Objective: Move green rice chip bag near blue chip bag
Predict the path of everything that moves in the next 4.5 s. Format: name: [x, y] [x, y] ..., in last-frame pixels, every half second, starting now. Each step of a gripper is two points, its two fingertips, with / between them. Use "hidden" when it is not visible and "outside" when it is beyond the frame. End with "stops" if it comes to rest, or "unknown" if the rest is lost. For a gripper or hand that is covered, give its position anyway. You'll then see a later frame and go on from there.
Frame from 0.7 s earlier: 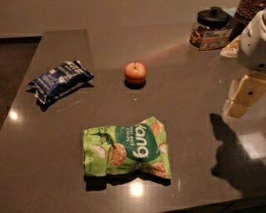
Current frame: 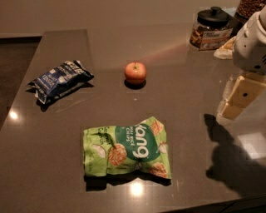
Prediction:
green rice chip bag: [127, 150] [127, 150] [127, 150] [127, 150] [127, 150] [117, 146] [104, 133] [92, 117] [84, 105] [82, 99]
robot gripper: [222, 122]/[215, 55] [199, 143]/[191, 75] [176, 165]/[167, 94] [151, 183]/[143, 110] [126, 177]/[122, 123] [116, 163]/[115, 127] [104, 146]/[106, 122] [92, 128]/[94, 111] [85, 115]/[87, 101] [82, 108]/[85, 95]

